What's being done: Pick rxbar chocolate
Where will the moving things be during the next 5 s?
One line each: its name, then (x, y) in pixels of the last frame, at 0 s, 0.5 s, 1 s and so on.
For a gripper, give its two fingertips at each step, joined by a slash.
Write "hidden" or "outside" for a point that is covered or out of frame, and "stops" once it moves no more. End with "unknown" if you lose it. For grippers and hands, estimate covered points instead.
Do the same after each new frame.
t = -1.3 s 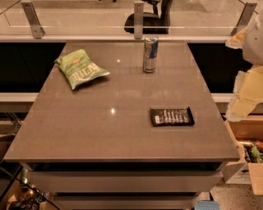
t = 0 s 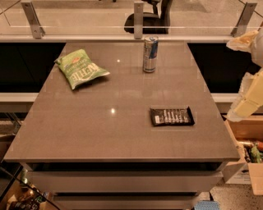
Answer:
robot gripper: (228, 45)/(230, 118) (221, 47)/(224, 117) (215, 49)/(217, 115) (212, 49)/(214, 114) (212, 55)/(214, 120) (209, 66)/(209, 129) (203, 71)/(203, 131) (195, 73)/(197, 130) (188, 77)/(194, 132) (184, 83)/(190, 133) (179, 89)/(187, 135)

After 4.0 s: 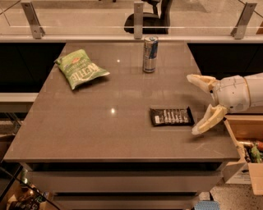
black chocolate rxbar: (172, 117) (172, 117) (172, 117) (171, 117) (173, 114) (172, 114) (172, 113) (173, 110) (175, 105) (178, 98) (181, 84)
robot gripper: (188, 77)/(194, 132) (184, 83)/(190, 133) (179, 89)/(187, 135) (175, 97)/(181, 131) (172, 104)/(175, 120) (171, 104)/(174, 120) (171, 102)/(174, 118) (172, 99)/(175, 115) (175, 94)/(177, 110) (178, 87)/(181, 104) (180, 73)/(183, 91)

